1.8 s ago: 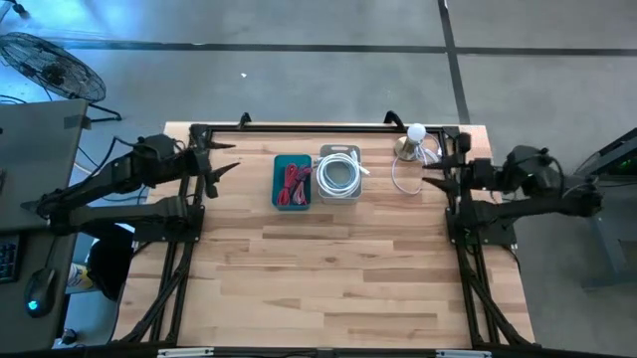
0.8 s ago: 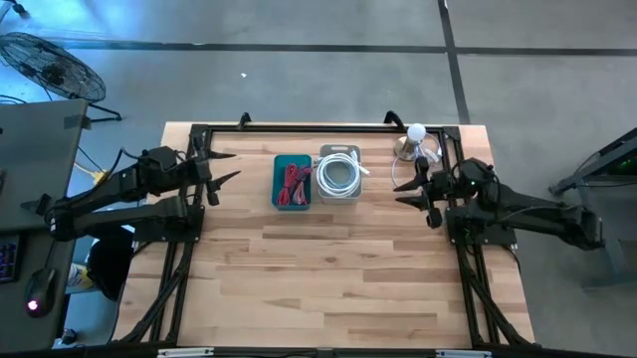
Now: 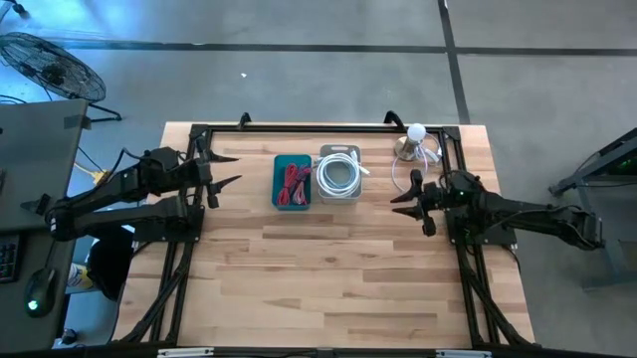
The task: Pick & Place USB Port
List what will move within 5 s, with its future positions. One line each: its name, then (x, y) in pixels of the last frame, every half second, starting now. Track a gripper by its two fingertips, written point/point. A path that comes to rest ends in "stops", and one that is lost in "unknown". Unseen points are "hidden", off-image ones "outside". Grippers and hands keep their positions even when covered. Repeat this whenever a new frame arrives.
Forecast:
robot's left gripper: (239, 160)/(242, 174) (239, 161)/(242, 176) (239, 160)/(241, 175) (239, 162)/(242, 177) (239, 164)/(242, 179) (240, 174)/(240, 189) (235, 178)/(234, 194) (235, 182)/(233, 197) (234, 181)/(233, 197) (241, 190)/(242, 206) (250, 196)/(251, 210)
robot's right gripper: (392, 209)/(390, 202) (391, 214)/(390, 207) (391, 210)/(390, 206) (392, 219)/(391, 214) (403, 215)/(400, 210) stops

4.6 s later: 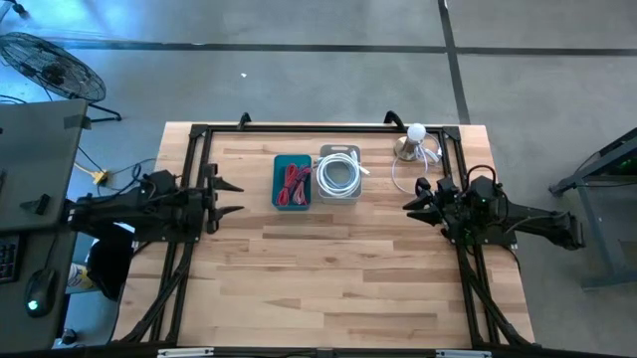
robot's left gripper: (243, 191)/(244, 207) (251, 196)/(252, 211) (253, 196)/(254, 210) (254, 197)/(254, 211) (254, 202)/(254, 216) (254, 208)/(254, 210) stops
robot's right gripper: (407, 214)/(403, 209) (407, 214)/(403, 209) (407, 214)/(403, 209) (407, 214)/(403, 209) (407, 214)/(403, 208) (407, 214)/(403, 209) (407, 214)/(403, 209) (407, 214)/(403, 209) (398, 195)/(399, 188) stops

